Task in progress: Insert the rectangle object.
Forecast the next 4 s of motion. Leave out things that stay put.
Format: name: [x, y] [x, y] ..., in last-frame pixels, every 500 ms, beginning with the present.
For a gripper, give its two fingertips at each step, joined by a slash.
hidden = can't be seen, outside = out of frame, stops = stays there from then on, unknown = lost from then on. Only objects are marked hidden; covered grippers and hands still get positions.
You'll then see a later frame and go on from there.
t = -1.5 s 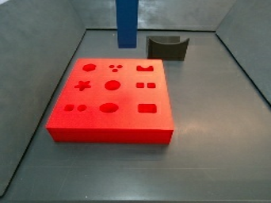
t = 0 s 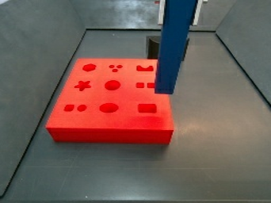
blue rectangular peg: [174, 40] [166, 55] [160, 66] [158, 71] [157, 71] [156, 71] [155, 71] [151, 72] [149, 90]
gripper: [190, 22]/[161, 22] [180, 41]/[153, 40] [174, 53]/[148, 52] [172, 56]/[146, 56] [171, 57]/[145, 57] [169, 56]/[144, 56] [169, 56]/[144, 55] [165, 58]/[140, 57] [161, 78]/[139, 78]

